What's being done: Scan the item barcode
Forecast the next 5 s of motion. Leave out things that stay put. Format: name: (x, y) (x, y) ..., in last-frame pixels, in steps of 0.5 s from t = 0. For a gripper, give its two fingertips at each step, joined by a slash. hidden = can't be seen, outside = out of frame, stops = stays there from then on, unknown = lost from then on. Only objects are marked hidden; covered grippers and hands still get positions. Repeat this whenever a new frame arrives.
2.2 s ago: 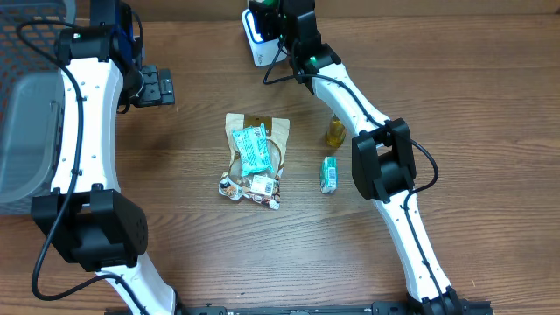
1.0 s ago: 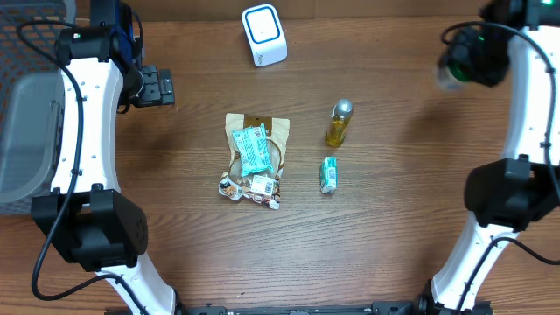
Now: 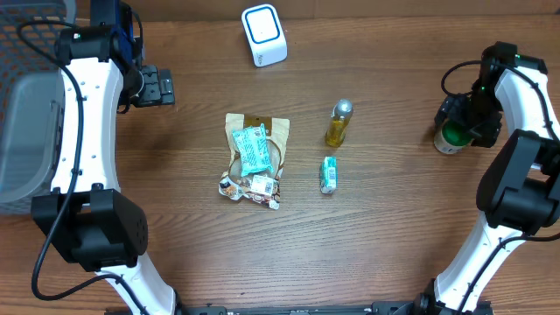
yellow bottle with silver cap: (339, 123) (339, 123) (339, 123) (339, 123) (339, 123) (339, 123) (341, 123) (356, 121) (385, 116) (394, 115) (396, 115)
robot's right gripper: (438, 126)/(472, 144) (447, 108)/(484, 128) (410, 80)/(436, 90) (320, 88)/(363, 90) (325, 95)/(369, 102) (322, 110)/(362, 119) (336, 111)/(353, 115) (349, 108)/(364, 111) (385, 103)/(400, 106) (392, 104)/(411, 107) (387, 85)/(430, 92)

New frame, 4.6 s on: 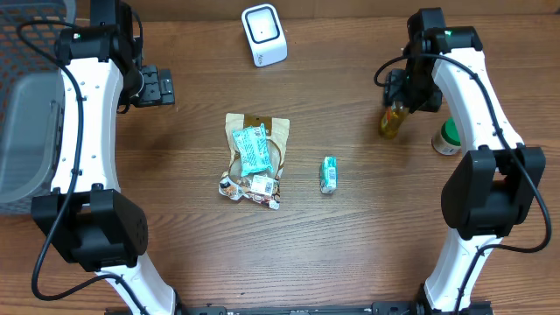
small teal tissue pack: (328, 174) (328, 174) (328, 174) (328, 174) (328, 174) (330, 175) (348, 165) (349, 161) (352, 156) stops
robot's right gripper: (387, 103)/(416, 108) (391, 73)/(434, 81) (334, 95)/(374, 98) (306, 163)/(348, 159) (314, 182)/(347, 179) (328, 180)/(342, 179) (345, 169)/(357, 169) (351, 161)/(358, 160) (354, 155)/(360, 155) (357, 153)/(363, 152) (348, 156)/(360, 155)

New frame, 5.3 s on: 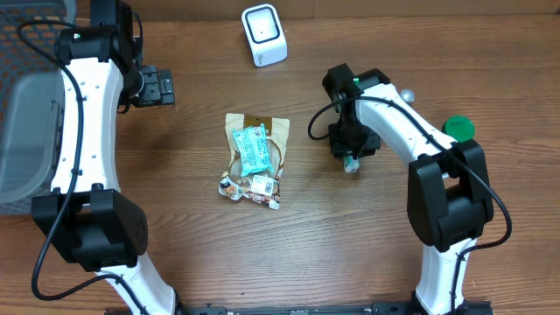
small teal tissue pack: (350, 156) (337, 152) (319, 147) (314, 145) stops
robot's right gripper: (342, 157)/(358, 156) (325, 158)/(341, 157) (309, 147)/(324, 147) (308, 135)/(344, 141) (319, 135)/(338, 141) (322, 142)/(335, 146) (316, 145)/(326, 148) (317, 146)/(325, 148) (315, 143)/(328, 148) (317, 141)/(331, 148) (318, 141)/(326, 144)

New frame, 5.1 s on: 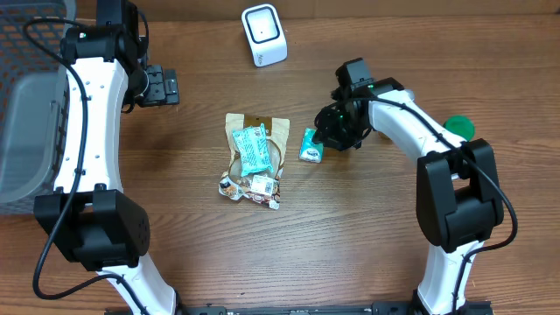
small teal tissue pack: (312, 145) (312, 145) (312, 145) (312, 145) (310, 147) (314, 145) (322, 140) (323, 135) (324, 135) (328, 125) (329, 122)
robot's right gripper: (316, 141)/(323, 144) (318, 145)/(325, 147) (321, 143)/(327, 145) (321, 143)/(326, 145) (316, 145)/(321, 146) (320, 149)/(320, 149) (322, 141)/(322, 141) (329, 135)/(329, 135) (329, 133)/(329, 133) (336, 123)/(336, 123) (336, 122)/(336, 122)

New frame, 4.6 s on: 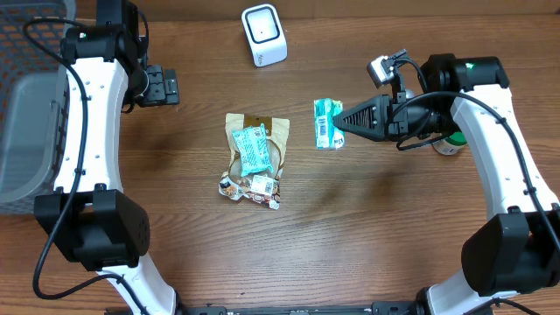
small teal tissue pack: (329, 123) (329, 122) (331, 120) (332, 118) (339, 98) (354, 21) (308, 0) hidden hidden hidden hidden
robot's right gripper: (336, 123)/(336, 123) (336, 122)/(336, 122) (335, 126)/(335, 126) (337, 131)/(337, 131) (351, 85)/(351, 85) (373, 13)/(373, 13) outside outside (269, 3)/(269, 3) (268, 10)/(268, 10) (269, 10)/(269, 10)

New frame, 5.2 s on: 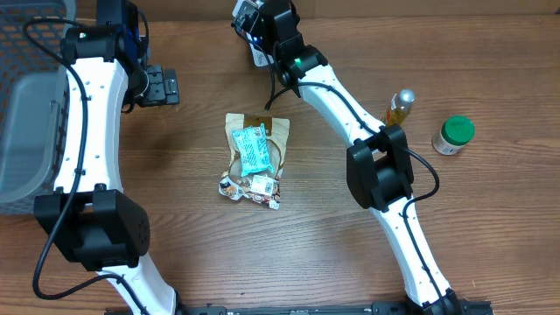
small teal tissue pack: hidden hidden hidden hidden (391, 42) (453, 77) (442, 121) (430, 164) (423, 176) stops
robot's right gripper: (270, 15)/(270, 15) (270, 15)/(270, 15) (271, 5)/(271, 5) (311, 1)/(311, 1) (419, 44)/(419, 44) (470, 76)/(470, 76) (455, 121)/(455, 121) (431, 169)/(432, 169) (431, 173)/(431, 174) stops

